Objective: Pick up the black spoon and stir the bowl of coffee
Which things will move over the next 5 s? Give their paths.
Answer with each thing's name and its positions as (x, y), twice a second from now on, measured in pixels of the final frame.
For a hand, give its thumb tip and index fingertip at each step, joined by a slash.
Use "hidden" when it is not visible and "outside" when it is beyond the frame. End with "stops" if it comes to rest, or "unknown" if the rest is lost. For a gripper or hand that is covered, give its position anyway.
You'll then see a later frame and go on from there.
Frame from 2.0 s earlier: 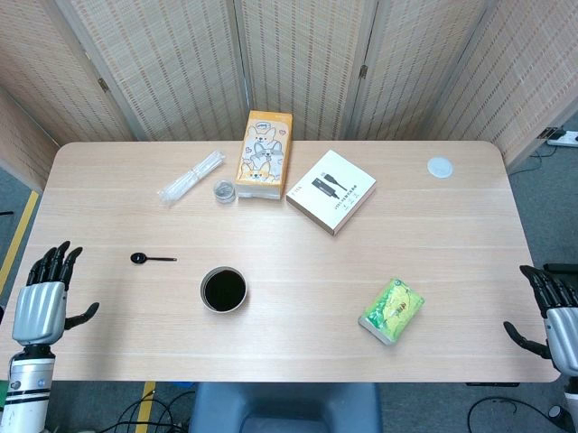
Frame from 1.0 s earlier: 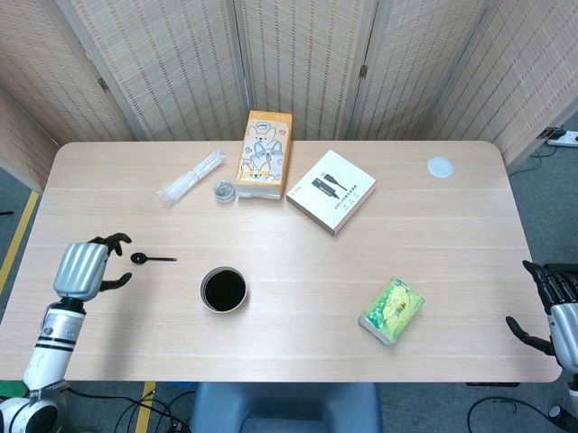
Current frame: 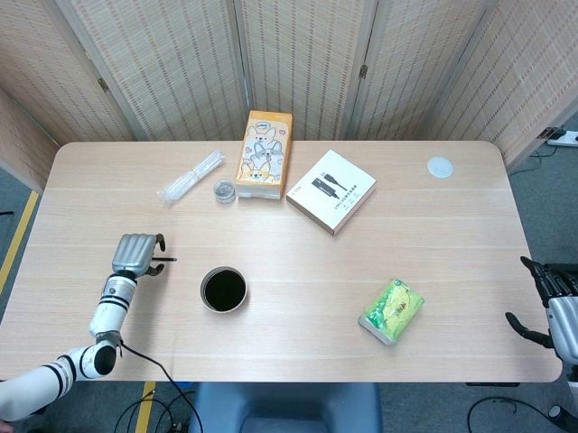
black spoon: (153, 259) (153, 259) (153, 259) (153, 259) (153, 259) (154, 258) (154, 257) (153, 255) (152, 248) (174, 246) (207, 266)
left robot hand: (163, 265)/(163, 250) (163, 264)/(163, 253) (163, 264)/(163, 254) (163, 261)/(163, 255) (165, 260)/(165, 255) (165, 260)/(165, 255) (166, 259)/(166, 255) (165, 256)/(165, 252) (163, 249)/(163, 244) (186, 245)/(187, 240) (221, 262)/(220, 258)
right robot hand: (507, 314)/(522, 258) (509, 314)/(523, 258) (511, 315)/(528, 259) (515, 316)/(531, 260) (516, 316)/(533, 261) (518, 317)/(535, 262) (519, 317)/(537, 262) (519, 317)/(538, 262) (518, 318)/(537, 262) (514, 318)/(531, 262) (520, 319)/(539, 263)

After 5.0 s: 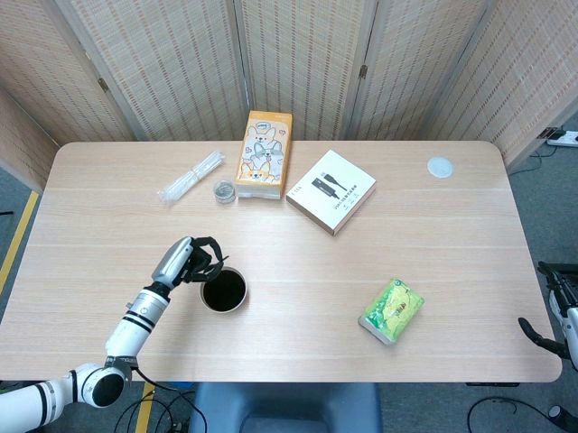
black spoon: (207, 266) (222, 279) (223, 285) (222, 289) (225, 294) (229, 293) (217, 287) stops
left robot hand: (221, 262)/(220, 258) (234, 277)/(233, 272) (235, 285)/(234, 279) (233, 291)/(232, 286) (236, 297)/(236, 291) (241, 295)/(242, 290) (228, 288)/(228, 283) (230, 294)/(230, 289) stops
right robot hand: (520, 319)/(539, 263) (520, 320)/(541, 264) (518, 321)/(538, 265) (519, 323)/(539, 266) (521, 326)/(542, 268) (523, 327)/(545, 269) (521, 327)/(543, 270) (522, 327)/(545, 271) stops

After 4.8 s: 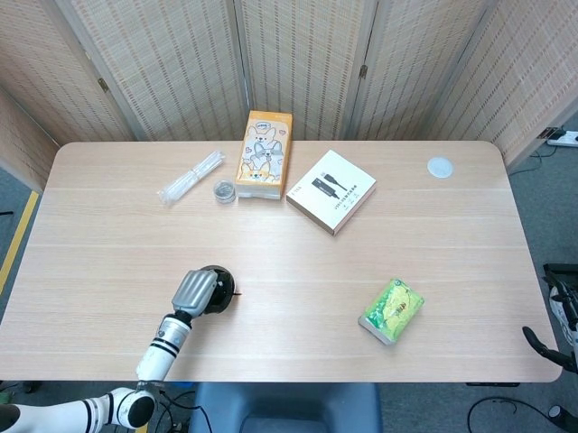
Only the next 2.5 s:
left robot hand: (230, 296)/(230, 290) (230, 287)/(230, 281) (228, 293)/(228, 288) (233, 287)/(233, 281) (221, 289)/(221, 283) (205, 283)/(203, 235)

